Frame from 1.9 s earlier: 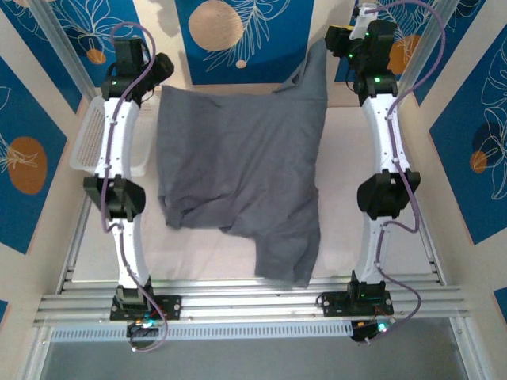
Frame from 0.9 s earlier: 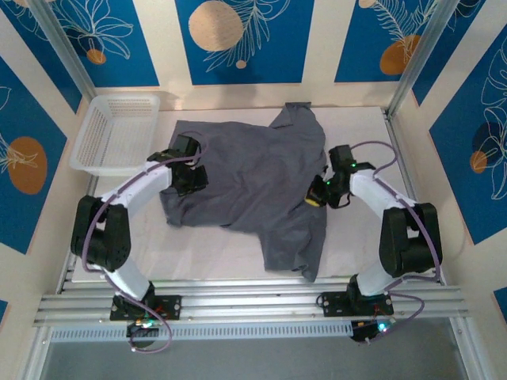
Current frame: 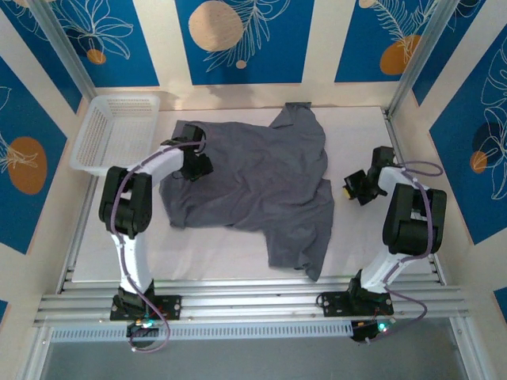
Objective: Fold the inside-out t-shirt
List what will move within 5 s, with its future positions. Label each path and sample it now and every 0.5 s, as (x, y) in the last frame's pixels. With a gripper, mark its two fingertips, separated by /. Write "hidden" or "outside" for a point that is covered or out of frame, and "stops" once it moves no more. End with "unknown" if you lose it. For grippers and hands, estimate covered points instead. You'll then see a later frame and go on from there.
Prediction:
grey t-shirt: (256, 179) (256, 179) (256, 179) (256, 179) (256, 179) (256, 179) (253, 171) (252, 167) (253, 166) (263, 157) (265, 164)
robot's left gripper: (201, 176)/(208, 172) (183, 169)/(192, 164) (183, 181)/(192, 176) (183, 182)/(192, 178) (184, 184)/(194, 180) (185, 185)/(194, 180) (175, 197)/(183, 193) (180, 225)/(189, 221) (191, 220)/(192, 220) (176, 177)/(176, 177) (190, 175)/(195, 172)
robot's right gripper: (346, 192)/(346, 192) (323, 216)/(327, 221) (314, 276)/(322, 282) (310, 270)/(319, 276) (311, 270)/(318, 275) (313, 270)/(314, 270) (325, 214)/(325, 214) (331, 178)/(331, 179) (330, 179)/(330, 180) (384, 141)/(384, 142) (358, 152)/(358, 153)

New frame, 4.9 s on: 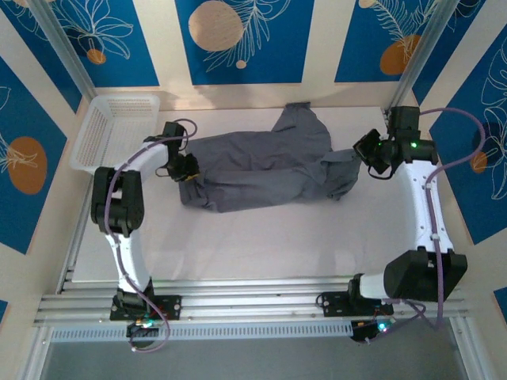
grey t-shirt: (265, 164) (265, 164) (265, 164) (265, 164) (265, 164) (265, 163) (264, 133) (280, 122) (291, 132) (286, 120) (291, 119)
robot's left gripper: (192, 176)/(196, 174) (188, 168)/(196, 166) (197, 185)/(209, 184) (196, 175)/(203, 175) (196, 179)/(205, 179) (197, 179)/(198, 179) (167, 113)/(167, 112) (168, 72)/(168, 72) (126, 42)/(127, 41) (154, 37)/(154, 37) (137, 28)/(137, 28)
robot's right gripper: (360, 151)/(360, 151) (357, 152)/(357, 152) (353, 151)/(354, 152) (354, 151)/(354, 151) (353, 152)/(354, 152) (353, 152)/(353, 152) (425, 96)/(425, 96) (437, 47)/(437, 48) outside outside outside

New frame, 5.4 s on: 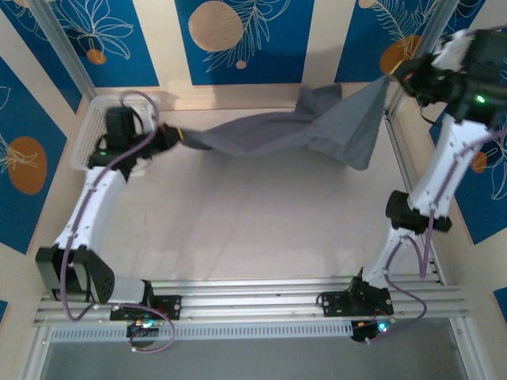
grey t-shirt: (305, 130) (282, 150) (278, 165) (277, 181) (277, 181) (278, 177) stops
robot's left gripper: (181, 132)/(181, 132) (188, 180)/(188, 180) (181, 212)/(185, 210) (183, 185)/(191, 182) (206, 165)/(206, 165) (205, 152)/(206, 152) (201, 147)/(211, 142) (201, 196)/(216, 192) (195, 211)/(205, 207) (191, 214)/(192, 214) (187, 215)/(187, 215)
robot's right gripper: (394, 71)/(394, 71) (385, 128)/(385, 128) (365, 216)/(366, 219) (370, 161)/(373, 167) (329, 175)/(330, 176) (326, 160)/(326, 160) (333, 136)/(335, 138) (346, 200)/(353, 211) (317, 217)/(322, 223) (324, 199)/(331, 208) (350, 203)/(357, 212)

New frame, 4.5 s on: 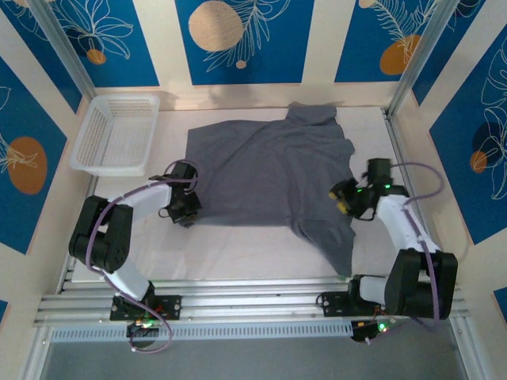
grey t-shirt: (277, 175) (278, 175) (279, 175) (280, 175) (280, 175) (280, 175) (280, 175) (280, 175) (278, 164) (278, 160) (278, 160)
robot's left gripper: (191, 214)/(191, 214) (187, 215)/(187, 215) (183, 216)/(183, 216) (181, 210)/(189, 206) (177, 209)/(189, 203) (176, 221)/(184, 217) (184, 222)/(184, 222) (177, 211)/(177, 211) (174, 179)/(174, 179) (183, 166)/(184, 166) (179, 174)/(188, 169)
robot's right gripper: (330, 194)/(337, 204) (350, 204)/(357, 212) (361, 201)/(362, 201) (365, 199)/(373, 208) (361, 215)/(363, 216) (364, 193)/(364, 193) (357, 198)/(357, 198) (365, 208)/(365, 208) (364, 176)/(364, 176) (360, 165)/(360, 165) (359, 168)/(366, 177)

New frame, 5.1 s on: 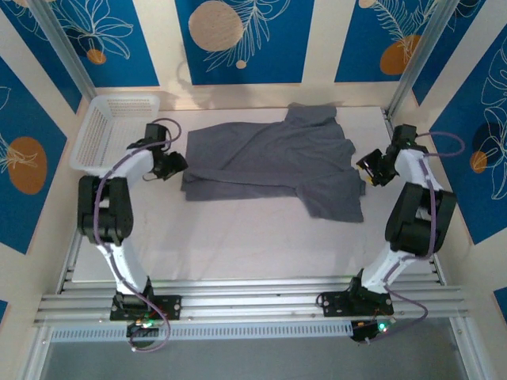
grey t-shirt: (278, 160) (277, 166) (276, 172) (276, 183) (275, 187) (274, 186) (273, 185) (271, 189) (268, 195) stops
robot's left gripper: (175, 173)/(184, 168) (208, 174)/(208, 174) (196, 198)/(196, 198) (185, 200)/(197, 193) (183, 203)/(196, 196) (182, 205)/(195, 198) (183, 208)/(197, 201) (202, 189)/(202, 189) (195, 222)/(195, 222) (191, 190)/(205, 184) (188, 199)/(203, 194)
robot's right gripper: (360, 168)/(367, 177) (331, 185)/(332, 186) (334, 205)/(335, 207) (352, 208)/(359, 220) (348, 236)/(353, 248) (334, 215)/(334, 216) (333, 151)/(338, 159) (311, 198)/(311, 198) (317, 226)/(318, 226) (320, 127)/(332, 131) (313, 148)/(327, 147)

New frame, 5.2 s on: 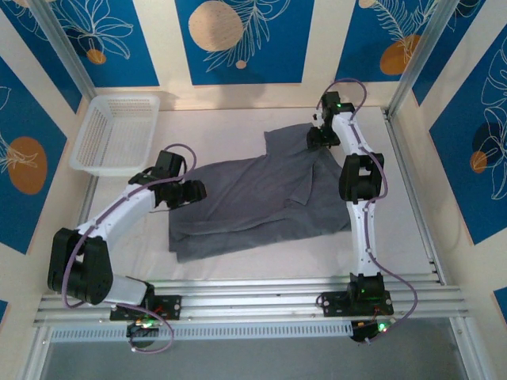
robot's left gripper: (187, 200)/(203, 195) (187, 201)/(203, 196) (188, 204)/(203, 198) (175, 169)/(189, 164) (175, 171)/(188, 167) (192, 175)/(193, 175) (208, 199)/(213, 199) (191, 175)/(202, 172) (196, 201)/(204, 198) (202, 212)/(209, 209) (203, 196)/(203, 196)
robot's right gripper: (312, 146)/(326, 144) (311, 146)/(323, 145) (314, 142)/(316, 142) (317, 126)/(317, 126) (324, 127)/(324, 127) stops

